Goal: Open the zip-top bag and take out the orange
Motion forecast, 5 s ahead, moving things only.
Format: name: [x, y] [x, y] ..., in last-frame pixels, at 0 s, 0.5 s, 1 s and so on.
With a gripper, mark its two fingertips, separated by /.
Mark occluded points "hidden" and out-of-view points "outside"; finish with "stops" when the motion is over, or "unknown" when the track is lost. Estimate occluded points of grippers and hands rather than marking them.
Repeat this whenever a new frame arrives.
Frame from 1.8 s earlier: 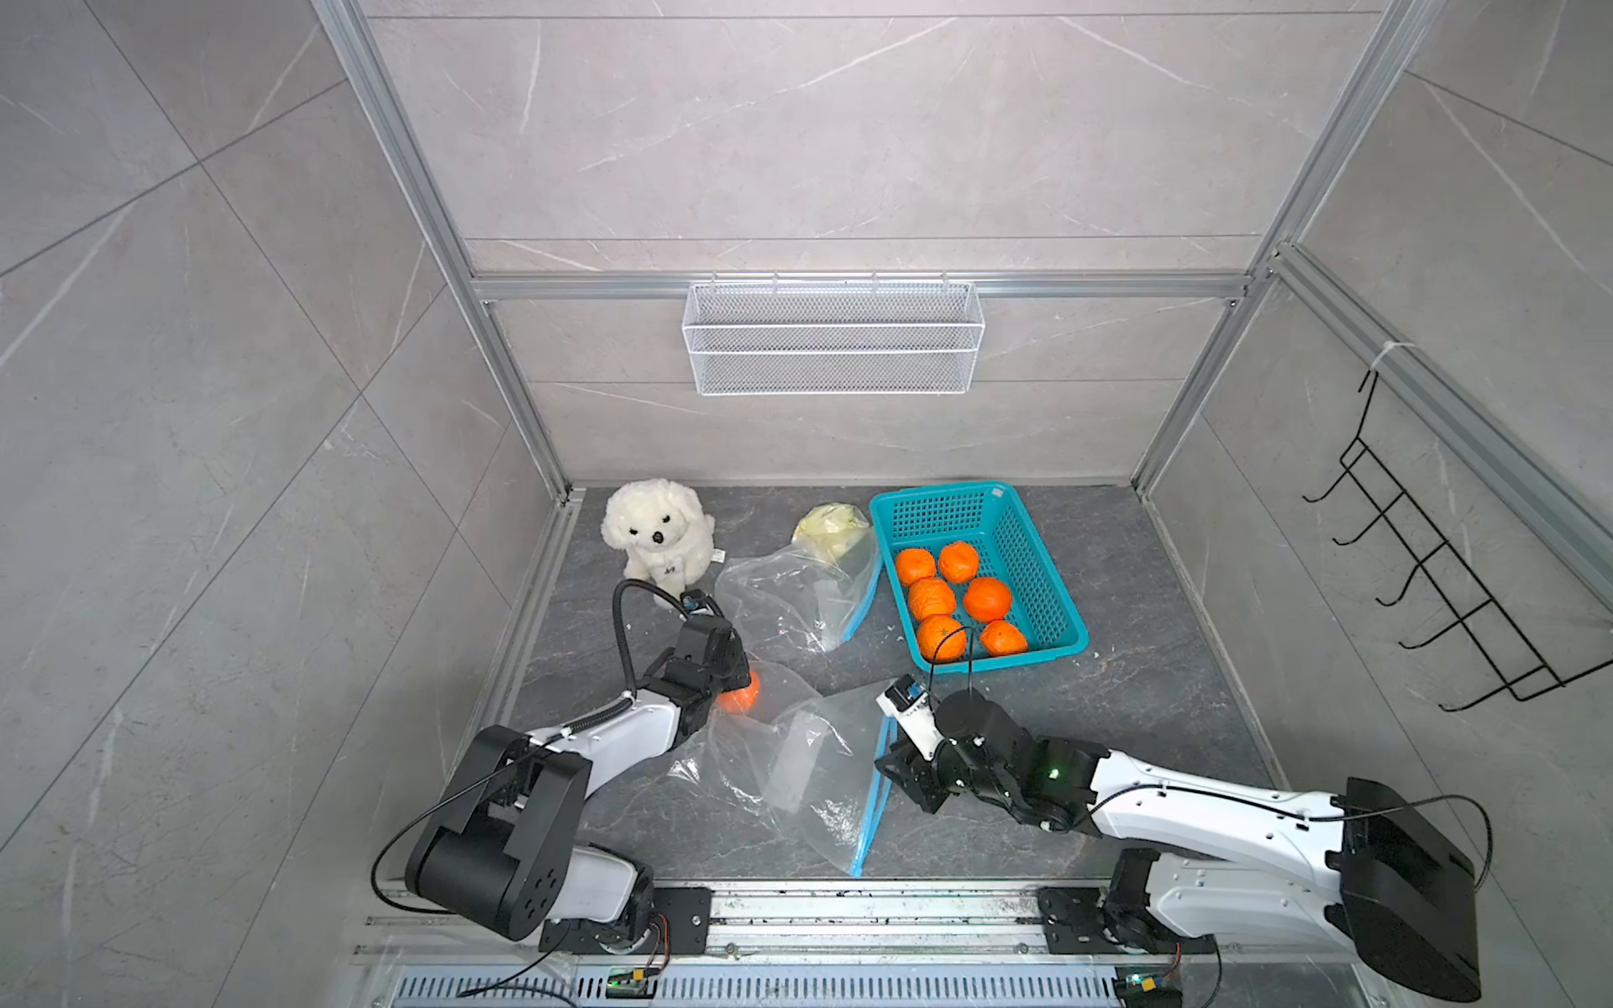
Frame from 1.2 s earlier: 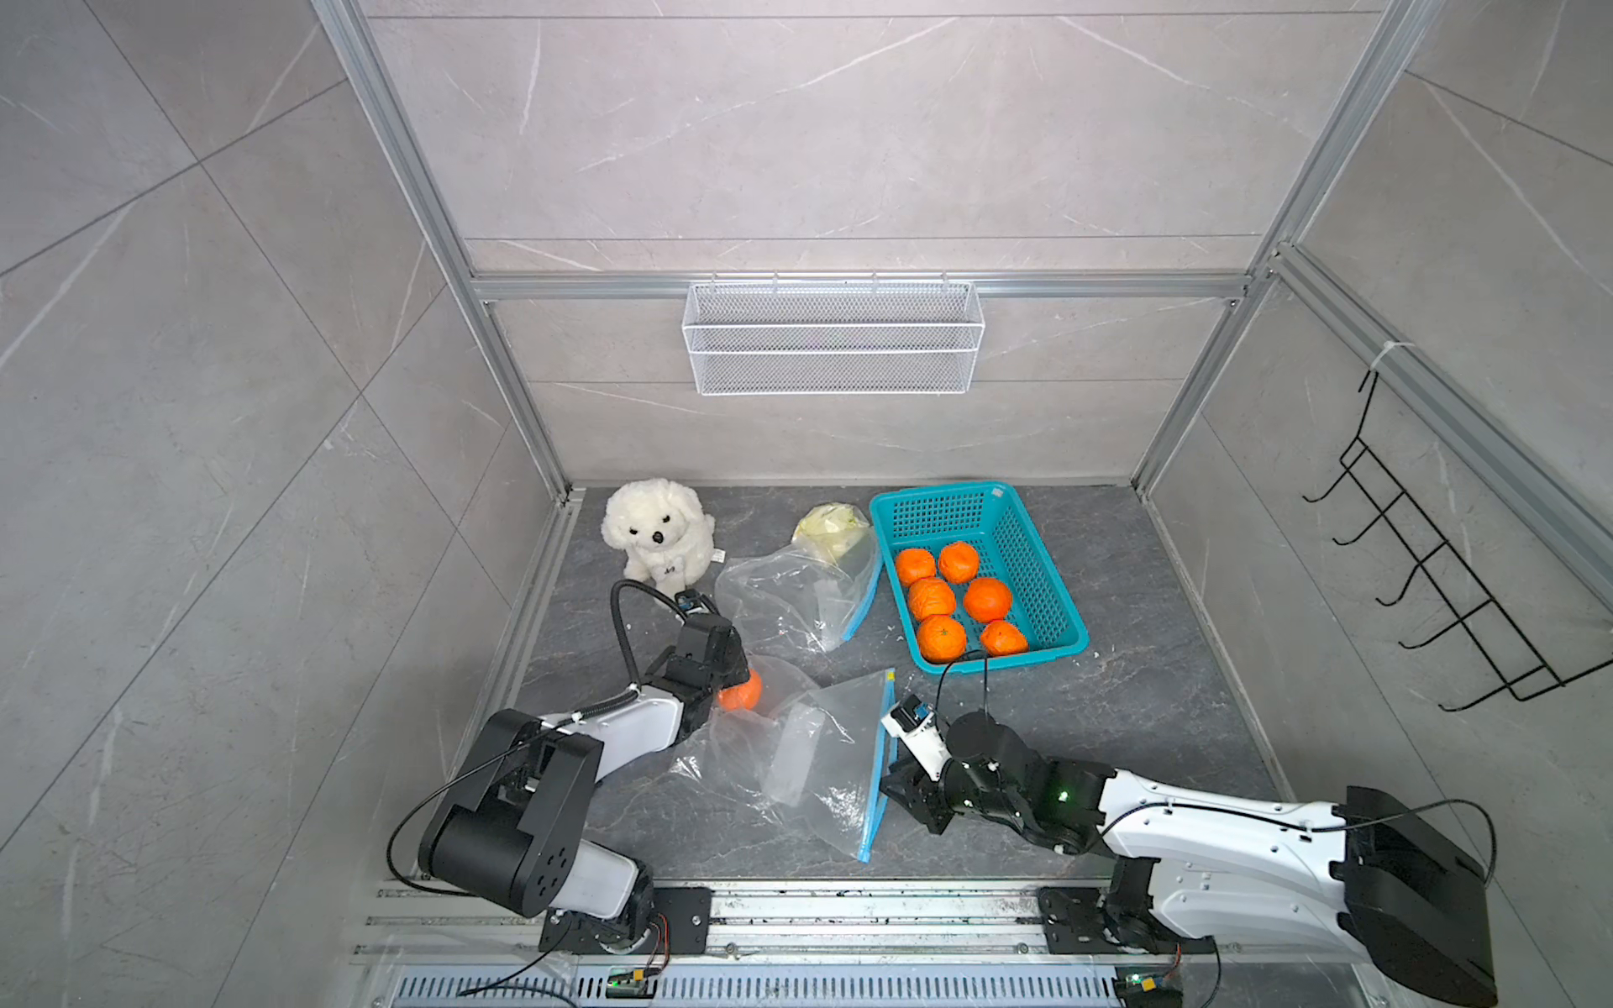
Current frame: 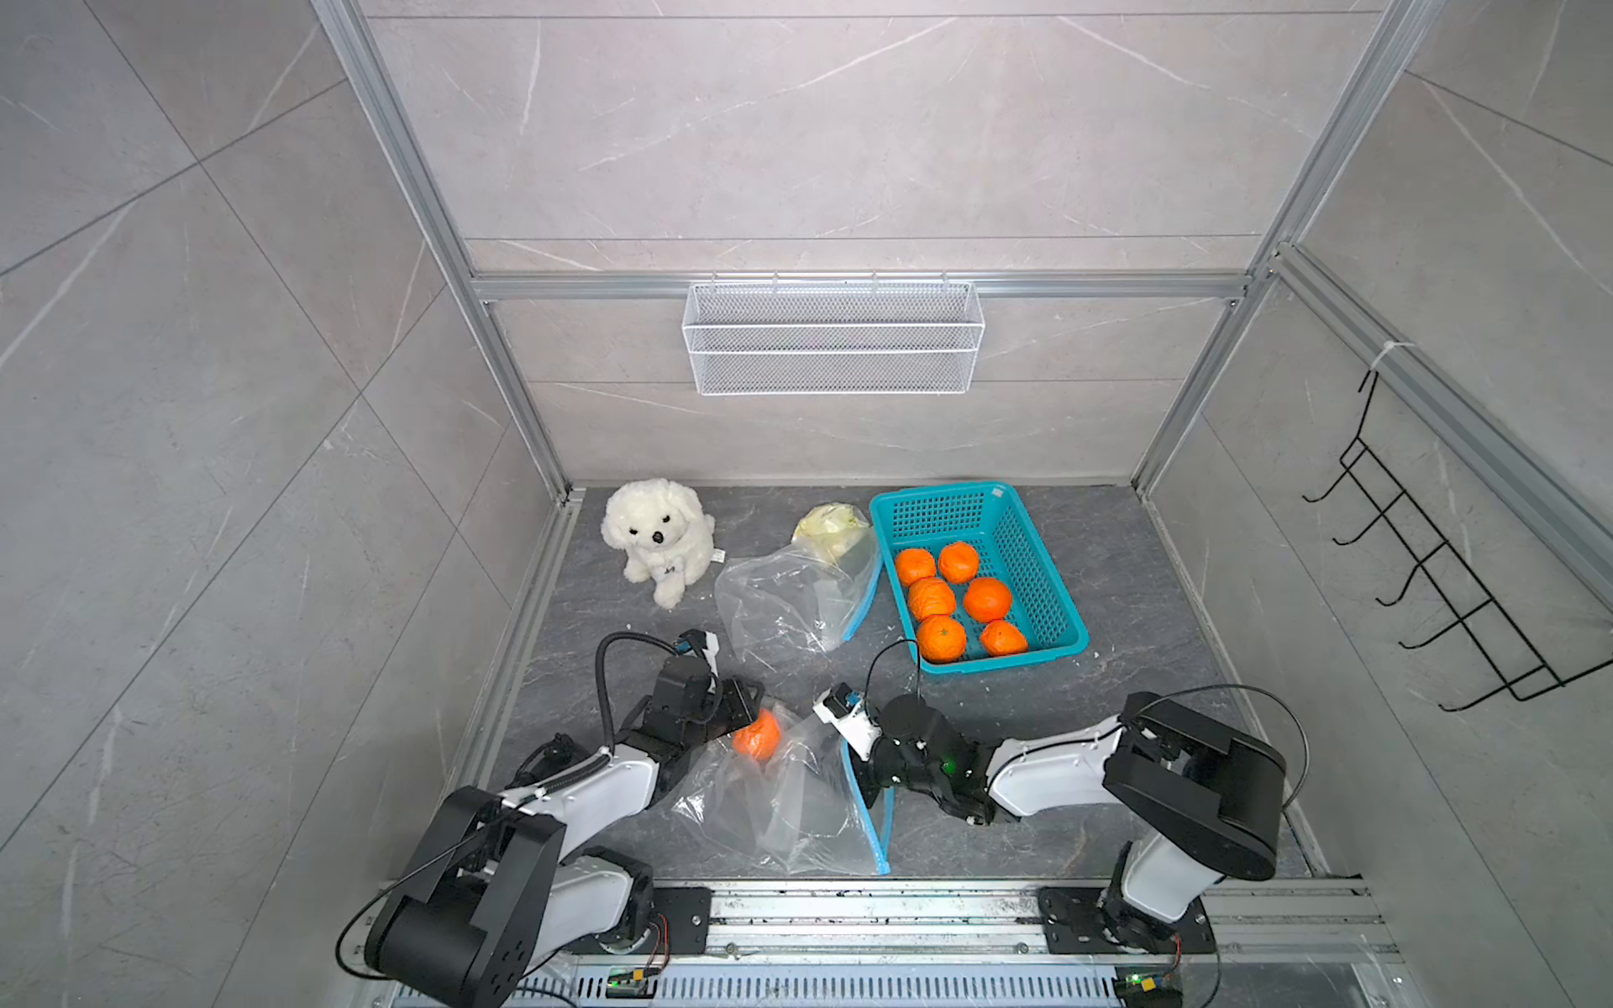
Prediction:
orange: [756, 733] [754, 732] [757, 728] [758, 696] [750, 702] [749, 714] [750, 728] [753, 740] [761, 746] [769, 748] [810, 754]
robot's left gripper: [749, 695]/[763, 689] [747, 695]/[748, 695] [744, 700]/[744, 699] [751, 646]/[752, 646] [741, 655]/[742, 655] [740, 684]/[741, 684] [717, 704]/[749, 688] [738, 703]/[739, 703] [757, 699]/[758, 699] [777, 690]/[778, 689] [782, 693]/[783, 692]
robot's right gripper: [806, 768]/[820, 746] [802, 793]/[813, 771] [848, 745]/[865, 733] [843, 760]/[858, 746] [830, 783]/[846, 759] [821, 774]/[839, 744] [824, 784]/[848, 748] [796, 789]/[818, 750] [762, 784]/[785, 737] [749, 766]/[772, 723] [801, 779]/[825, 740]

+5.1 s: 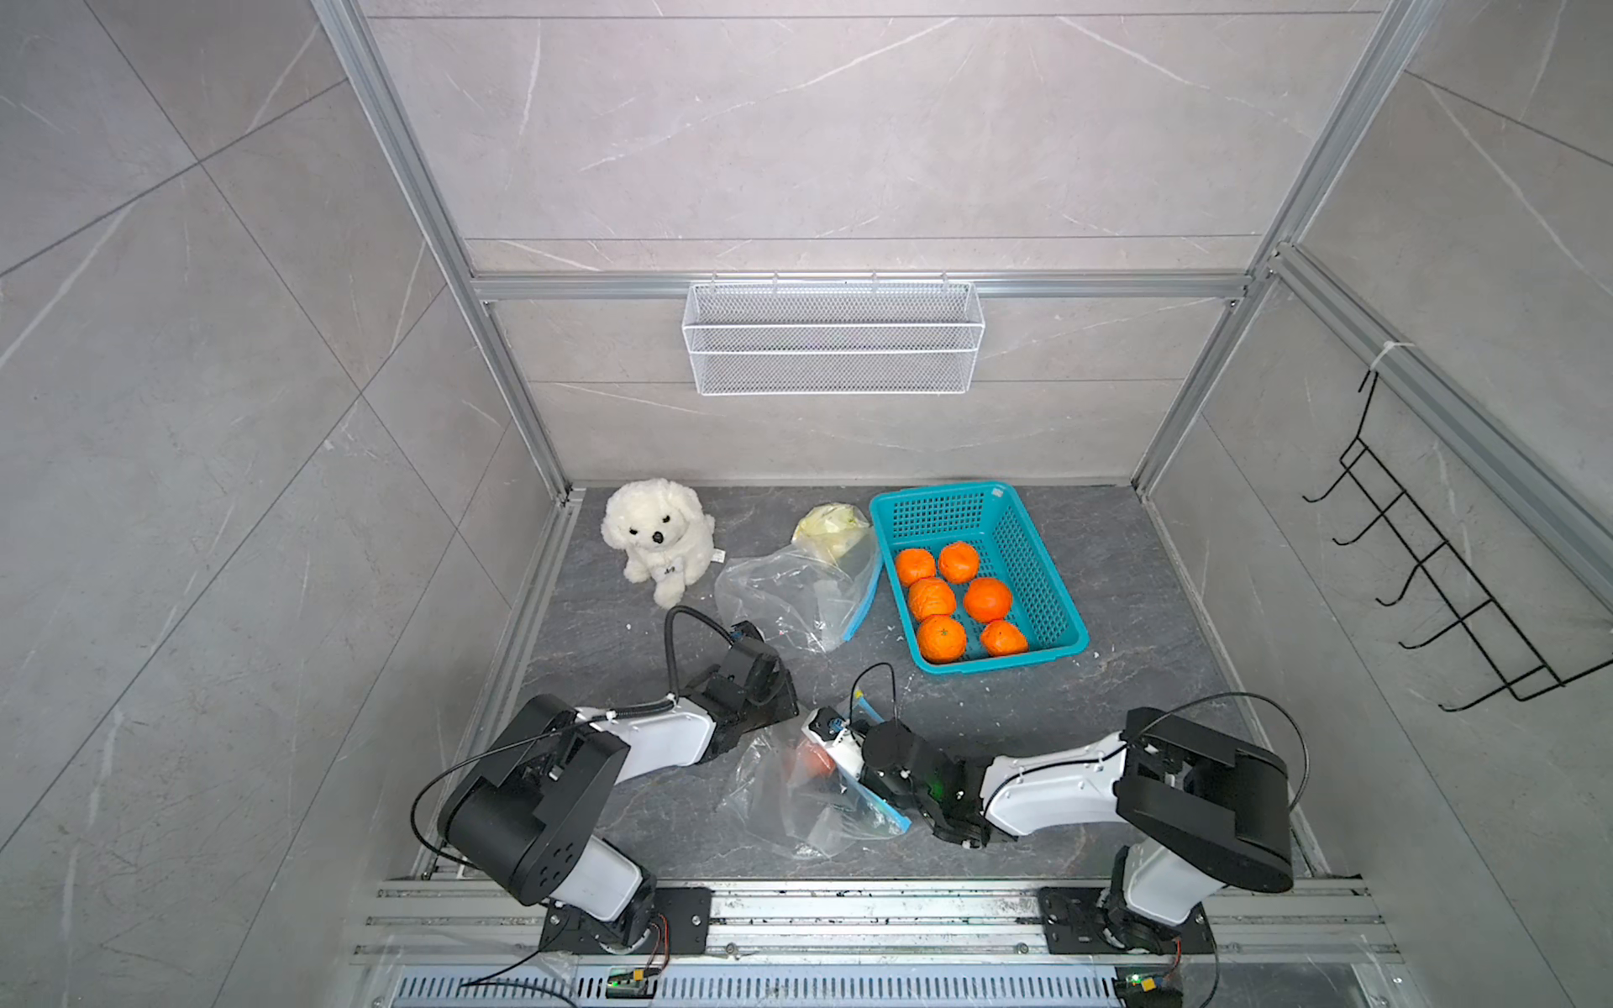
orange: [819, 756] [832, 760] [831, 745] [814, 736] [800, 733] [789, 728] hidden [888, 723] [927, 597] hidden [977, 546]
clear zip-top bag with blue seal: [809, 786] [805, 789] [802, 781] [784, 771] [774, 764] [779, 756] [789, 755] [789, 743] stops
robot's left gripper: [783, 694]/[784, 693] [762, 692]/[763, 692] [713, 685]/[715, 684] [695, 691]/[737, 673] [753, 693]/[789, 686] [785, 701]/[786, 701] [777, 697]/[778, 697] [768, 690]/[769, 690] [742, 662]/[784, 651] [763, 715]/[809, 714] [751, 738]/[798, 736]
robot's right gripper: [805, 779]/[829, 740] [832, 789]/[857, 752] [877, 779]/[902, 753] [840, 780]/[865, 744] [801, 770]/[834, 723] [774, 748]/[807, 702] [802, 750]/[825, 718] [860, 734]/[888, 706] [906, 591]/[942, 581] [954, 510]/[988, 511] [968, 526]/[1001, 527]

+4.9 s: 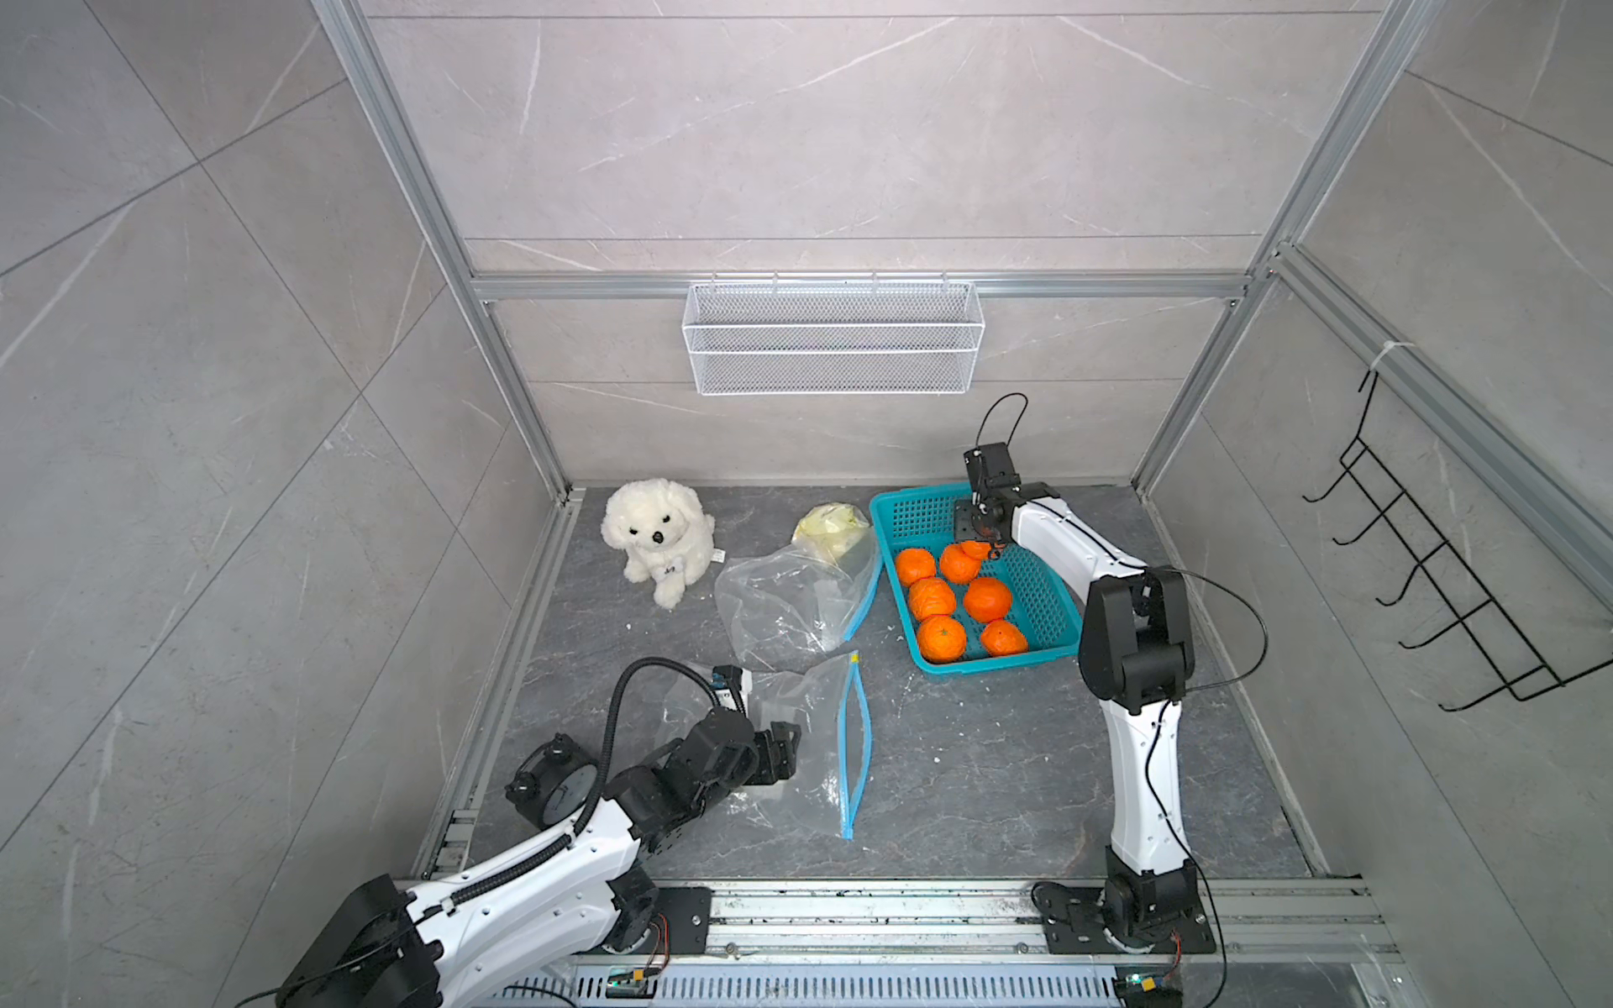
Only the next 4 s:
orange: [975, 542] [981, 559] [985, 569] [985, 568] [982, 570] [977, 573] [972, 577] stops
clear zip-top bag with blue seal: [784, 743] [784, 740] [780, 723] [770, 703] [757, 697] stops
teal plastic basket: [975, 577] [977, 577] [978, 577] [978, 577] [971, 577] [956, 577] [943, 577] stops
orange: [958, 562] [958, 576] [958, 582] [958, 582] [953, 584] [942, 584] [934, 582] stops
orange: [930, 600] [930, 603] [930, 605] [930, 605] [923, 603] [906, 597] [898, 594] stops
orange: [988, 600] [997, 601] [1001, 602] [1001, 602] [995, 606] [981, 610] [968, 610] [955, 612] [955, 612]
orange: [940, 638] [942, 641] [943, 643] [943, 643] [932, 641] [913, 637] [897, 632] [880, 625] [880, 625]
orange: [1003, 640] [1010, 640] [1013, 640] [1013, 640] [1004, 642] [972, 645] [945, 645] [927, 643] [927, 643]
robot's left gripper: [750, 733]/[797, 730] [761, 743]/[810, 739] [763, 712]/[819, 706] [745, 682]/[805, 682] [665, 609]/[728, 596] [629, 630]/[687, 613] [588, 628]/[650, 608] [575, 628]/[638, 610] [604, 646]/[663, 634]
robot's right gripper: [964, 525]/[998, 526] [970, 550]/[1002, 551] [963, 544]/[1007, 546] [1048, 533]/[1100, 549] [1081, 607]/[1126, 629] [1049, 622]/[1097, 635] [1029, 619]/[1086, 623] stops

